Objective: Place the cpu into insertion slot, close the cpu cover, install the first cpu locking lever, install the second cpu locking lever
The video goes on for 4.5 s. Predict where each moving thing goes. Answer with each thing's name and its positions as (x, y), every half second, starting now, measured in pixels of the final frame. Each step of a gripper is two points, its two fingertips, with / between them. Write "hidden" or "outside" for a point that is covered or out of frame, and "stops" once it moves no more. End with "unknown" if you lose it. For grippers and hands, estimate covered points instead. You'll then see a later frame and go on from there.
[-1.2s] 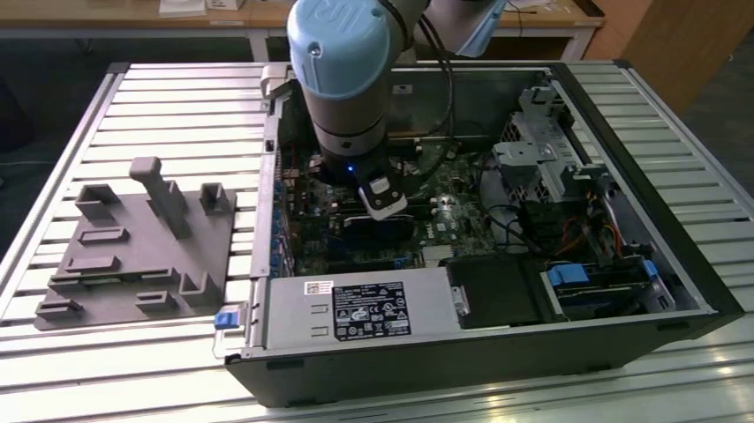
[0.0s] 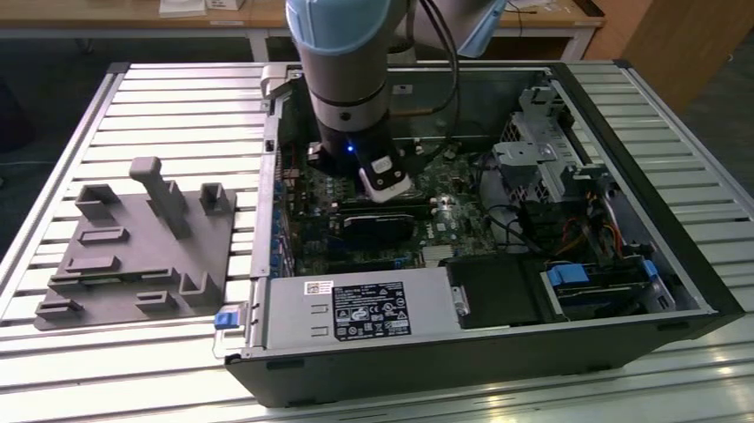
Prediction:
gripper: (364, 193)/(364, 193) (370, 196)/(370, 196) (381, 196)/(380, 196) (389, 195)/(388, 195) (392, 193)/(391, 193) (393, 189)/(393, 189) (394, 185)/(394, 185) (395, 180)/(394, 180) stops

